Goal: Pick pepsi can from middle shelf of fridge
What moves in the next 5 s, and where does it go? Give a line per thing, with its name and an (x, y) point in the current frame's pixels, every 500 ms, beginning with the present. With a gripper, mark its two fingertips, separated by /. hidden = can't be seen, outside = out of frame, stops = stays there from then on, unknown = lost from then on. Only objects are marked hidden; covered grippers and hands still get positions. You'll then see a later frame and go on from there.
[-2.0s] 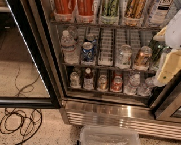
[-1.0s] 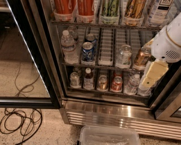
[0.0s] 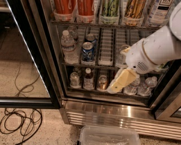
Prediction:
robot gripper: (108, 91)/(121, 52) (94, 86)/(112, 48) (82, 86)/(104, 51) (71, 89)/(97, 57) (60, 91)/(90, 63) (52, 96)/(86, 69) (50, 95)/(88, 69) (53, 95)/(92, 71) (62, 95)/(102, 75) (70, 95)/(113, 80) (71, 89)/(113, 76)

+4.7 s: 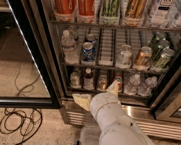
robot gripper: (73, 95)/(116, 81) (70, 86)/(111, 74) (67, 78)/(105, 67) (67, 76)/(105, 66) (67, 72)/(105, 62) (69, 66)/(106, 58) (69, 60)/(104, 54) (69, 56)/(103, 51) (70, 54)/(102, 50) (72, 53)/(101, 50) (74, 52)/(101, 50)

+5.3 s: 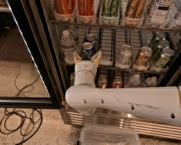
blue pepsi can: (88, 52) (88, 52) (88, 52) (88, 52) (88, 52) (88, 52) (88, 52) (87, 50) (87, 46) (90, 44) (94, 44)
robot gripper: (75, 52)/(101, 50) (77, 51)/(100, 51) (78, 51)/(99, 50) (77, 50)/(98, 50) (77, 50)/(98, 49) (78, 50)/(97, 49) (79, 50)/(96, 49) (79, 48)/(95, 47) (79, 44)/(96, 43) (81, 42)/(98, 41) (85, 42)/(104, 41)

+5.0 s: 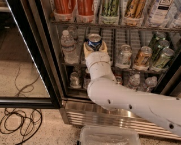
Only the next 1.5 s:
blue pepsi can: (94, 44) (99, 47) (97, 51) (93, 54)
robot gripper: (85, 42)/(104, 41) (90, 46)/(109, 44) (87, 50)/(107, 48) (83, 53)/(104, 51)

